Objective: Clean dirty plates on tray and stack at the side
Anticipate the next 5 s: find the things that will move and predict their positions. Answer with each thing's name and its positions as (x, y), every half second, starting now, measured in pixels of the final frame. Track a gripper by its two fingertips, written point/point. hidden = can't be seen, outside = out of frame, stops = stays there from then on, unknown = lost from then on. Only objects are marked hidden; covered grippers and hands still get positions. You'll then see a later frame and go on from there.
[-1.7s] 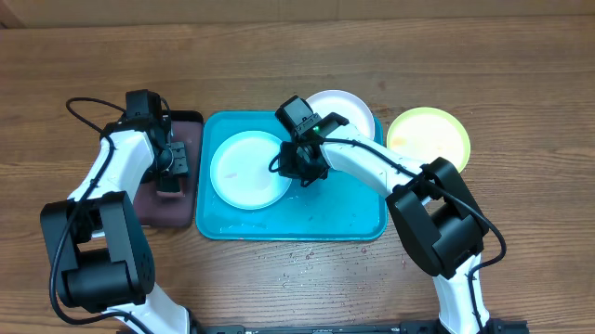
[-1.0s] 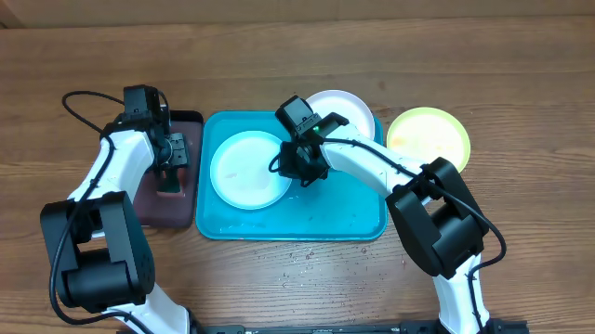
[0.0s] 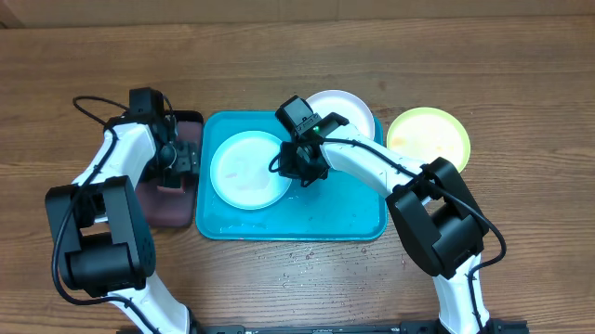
light blue plate: (251, 170) (251, 170) (252, 171) (257, 164) (258, 143) (251, 131) (250, 125) (249, 120) (282, 112) (361, 94) (406, 116)
robot's left gripper: (159, 175)/(193, 169) (175, 178)/(176, 178) (156, 168)/(188, 162) (159, 169)/(196, 161) stops
robot's right gripper: (293, 173)/(293, 173) (293, 173)/(293, 173) (293, 173)/(293, 173) (301, 162)/(301, 162) (306, 137)/(306, 137) (287, 131)/(287, 131) (290, 126)/(290, 126) (291, 125)/(291, 125) (324, 117)/(324, 117) (402, 112)/(402, 112) (446, 143)/(446, 143)

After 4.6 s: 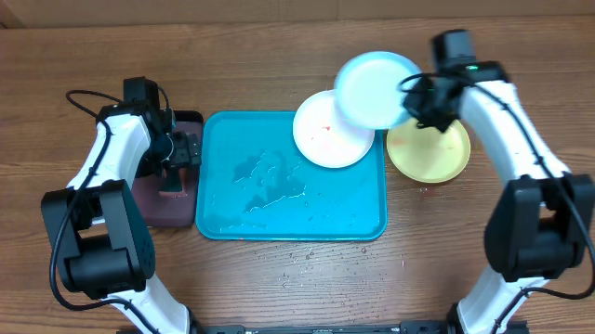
light blue plate: (378, 90) (413, 123) (425, 135) (430, 143) (432, 151) stops
white plate: (334, 129) (334, 129) (334, 129) (334, 129) (334, 129) (334, 129) (334, 129) (311, 144) (275, 157) (269, 161) (269, 161)
robot's left gripper: (158, 170)/(197, 161) (158, 170)/(197, 161) (158, 170)/(197, 161) (158, 170)/(197, 161) (158, 169)/(197, 161) (158, 169)/(197, 161) (158, 169)/(197, 161) (158, 170)/(197, 162) (162, 176)/(195, 168) (169, 178)/(195, 172) (183, 177)/(183, 176)
robot's right gripper: (420, 116)/(420, 116) (446, 151)/(446, 151) (455, 167)/(455, 167) (454, 171)/(460, 178) (410, 129)/(429, 140) (361, 136)/(380, 138) (363, 139)/(376, 140) (349, 145)/(349, 145) (316, 158)/(316, 159) (306, 162)/(313, 163) (305, 163)/(313, 164)

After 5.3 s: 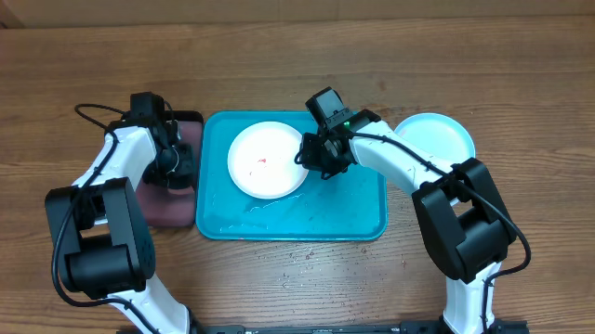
pink and green sponge: (180, 179) (180, 179) (180, 179) (173, 167) (164, 153) (161, 148) (162, 146) (158, 132) (157, 131) (157, 131) (166, 134)
robot's left gripper: (176, 177)/(188, 174) (177, 178)/(187, 175) (178, 177)/(186, 175) (182, 176)/(182, 176) (174, 161)/(174, 160) (159, 157)/(159, 157) (163, 150)/(163, 150) (158, 135)/(158, 135) stops

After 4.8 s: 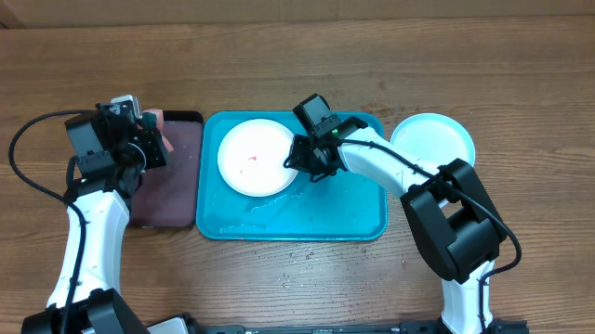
white plate: (258, 158) (258, 158) (258, 158) (258, 158) (258, 158) (258, 158) (258, 158) (258, 159) (262, 158) (281, 147) (295, 125)
pink and green sponge: (157, 131) (179, 138) (248, 137) (257, 167) (244, 156) (252, 144) (229, 136) (204, 141) (182, 154) (179, 161) (179, 167)
robot's left gripper: (158, 135)/(158, 135) (183, 144)/(183, 144) (250, 142)/(250, 142) (253, 163)/(254, 163) (247, 154)/(247, 154) (273, 154)/(273, 154) (236, 143)/(236, 143) (187, 141)/(187, 141) (183, 153)/(183, 153) (164, 156)/(191, 156) (176, 169)/(184, 169)
robot's right gripper: (300, 164)/(300, 164) (300, 164)/(300, 164) (300, 164)/(300, 164) (300, 164)/(300, 164) (300, 164)/(300, 164) (300, 164)/(300, 164) (300, 164)/(300, 164) (297, 163)/(303, 165) (300, 165)/(300, 165) (327, 136)/(327, 136) (336, 120)/(336, 120)

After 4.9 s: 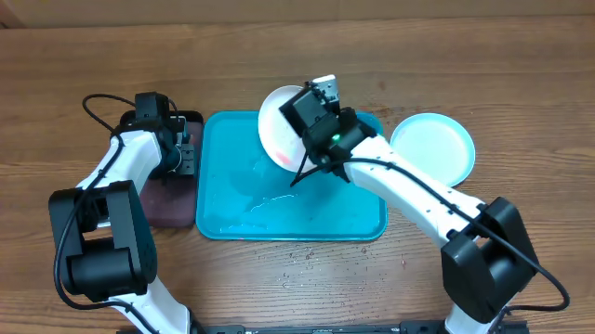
white plate: (294, 129) (299, 110) (297, 102) (300, 96) (300, 97) (297, 99) (299, 97) (306, 93) (350, 111) (394, 129) (429, 143)
pink and green sponge: (179, 167) (180, 166) (181, 159) (181, 147) stops
robot's left gripper: (172, 170)/(189, 169) (180, 169)/(180, 169) (170, 169)/(188, 168) (158, 146)/(190, 144) (160, 128)/(193, 124) (185, 128)/(186, 128) (168, 137)/(201, 133) (164, 154)/(204, 146) (164, 157)/(205, 149) (164, 157)/(205, 149) (165, 163)/(207, 154)
robot's right gripper: (336, 122)/(336, 122) (336, 113)/(336, 113) (334, 108)/(334, 108) (336, 106)/(336, 106) (335, 106)/(335, 106) (333, 107)/(333, 107) (335, 106)/(335, 106) (344, 102)/(344, 102) (399, 100)/(399, 100) (470, 133)/(470, 133) (459, 165)/(465, 171)

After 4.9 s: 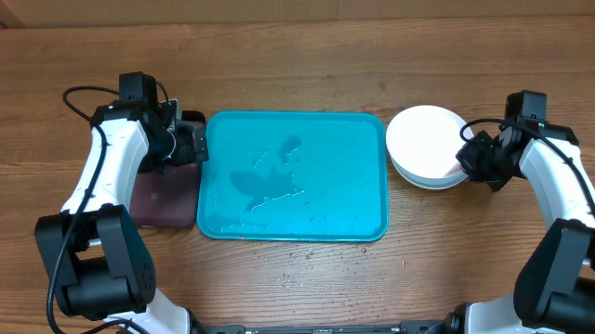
robot's left gripper: (165, 162)/(206, 153) (165, 162)/(207, 154) (165, 161)/(207, 152) (166, 161)/(207, 152) (166, 161)/(207, 152) (166, 161)/(207, 152) (164, 153)/(206, 144) (159, 168)/(204, 158) (155, 174)/(202, 168) (154, 184)/(203, 180) (157, 186)/(205, 181)
robot's right gripper: (462, 168)/(462, 168) (444, 160)/(450, 164) (404, 177)/(404, 177) (396, 182)/(396, 182) (387, 180)/(387, 180) (379, 169)/(381, 170) (383, 135)/(392, 136) (382, 131)/(425, 133) (401, 129)/(449, 132) (426, 164)/(478, 167) (423, 167)/(474, 170)

